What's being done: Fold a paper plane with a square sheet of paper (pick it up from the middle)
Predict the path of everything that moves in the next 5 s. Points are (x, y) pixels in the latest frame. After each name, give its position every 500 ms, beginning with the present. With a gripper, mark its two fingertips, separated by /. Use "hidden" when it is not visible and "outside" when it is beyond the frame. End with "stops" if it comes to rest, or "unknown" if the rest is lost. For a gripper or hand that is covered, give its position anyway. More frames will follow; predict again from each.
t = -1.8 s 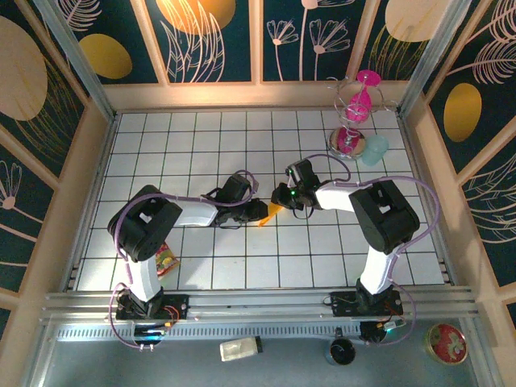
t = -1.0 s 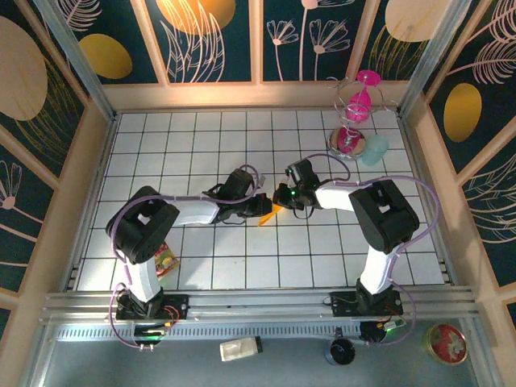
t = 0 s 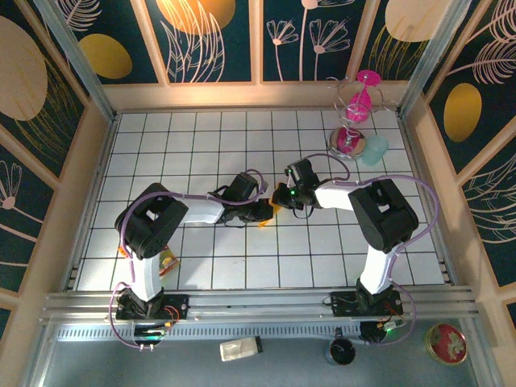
robot's left gripper: (272, 215)/(272, 215) (269, 219)/(269, 219) (268, 224)/(268, 224) (267, 225)/(267, 225) (272, 212)/(272, 212) (272, 213)/(272, 213) (266, 220)/(266, 220) (252, 232)/(252, 232) (266, 212)/(266, 212) (266, 217)/(266, 217) (266, 217)/(266, 217)

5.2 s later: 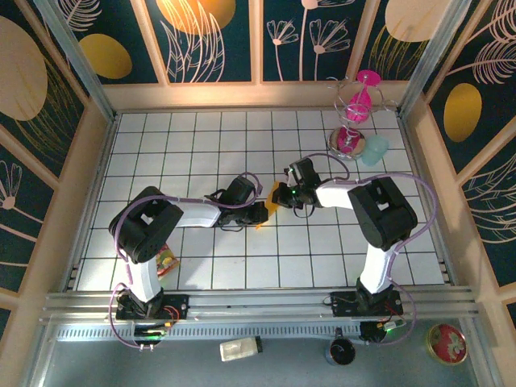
orange paper plane: (276, 201) (276, 201) (276, 201) (276, 201) (276, 201) (276, 201) (276, 201) (274, 202) (253, 196) (249, 200) (253, 204)
robot's left gripper: (266, 217)/(266, 217) (265, 218)/(265, 218) (265, 218)/(265, 218) (247, 188)/(262, 185) (213, 198)/(237, 194) (211, 203)/(235, 199) (212, 202)/(235, 198) (210, 202)/(233, 196) (198, 205)/(216, 194) (209, 205)/(219, 197) (232, 207)/(238, 202)
robot's right gripper: (273, 199)/(273, 199) (288, 187)/(288, 187) (304, 181)/(305, 181) (295, 171)/(305, 176) (269, 187)/(284, 193) (277, 193)/(285, 197) (282, 197)/(285, 199) (284, 199)/(284, 199) (256, 178)/(256, 178) (259, 195)/(259, 195) (262, 195)/(262, 195)

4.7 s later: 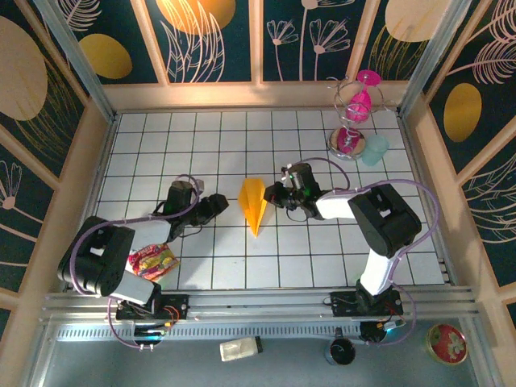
robot's left gripper: (219, 210)/(227, 203) (236, 205)/(241, 201) (241, 203)/(242, 203) (233, 193)/(233, 193) (228, 205)/(229, 205) (223, 205)/(228, 202) (234, 207)/(240, 203) (242, 214)/(248, 211) (246, 214)/(253, 211) (249, 214)/(259, 211) (250, 214)/(261, 213)

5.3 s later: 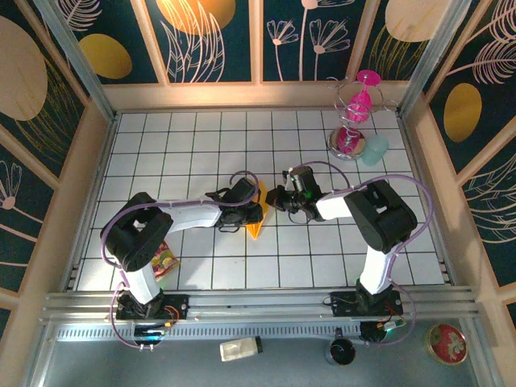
orange paper plane: (252, 206) (253, 205) (251, 173) (252, 159) stops
robot's left gripper: (249, 216)/(258, 215) (252, 212)/(254, 212) (250, 187)/(252, 187) (247, 163)/(249, 164) (247, 165)/(252, 165) (246, 166)/(254, 166) (245, 165)/(254, 164) (244, 147)/(255, 146) (188, 142)/(215, 133) (130, 186)/(158, 171) (127, 185)/(155, 174)
robot's right gripper: (265, 199)/(265, 199) (265, 195)/(271, 198) (284, 183)/(296, 188) (296, 184)/(308, 190) (302, 183)/(314, 190) (302, 183)/(314, 190) (302, 183)/(313, 190) (311, 181)/(323, 188) (343, 149)/(368, 163) (374, 176)/(400, 192) (367, 177)/(394, 188)

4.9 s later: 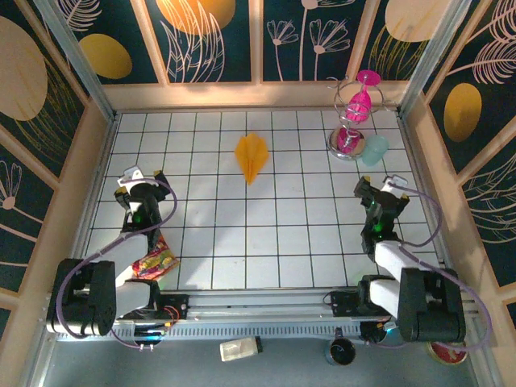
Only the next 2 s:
robot's left gripper: (126, 186)/(153, 173) (132, 177)/(161, 170) (137, 178)/(165, 173) (138, 176)/(166, 172) (141, 175)/(170, 173)
robot's right gripper: (369, 178)/(396, 190) (358, 172)/(386, 180) (350, 175)/(377, 180) stops

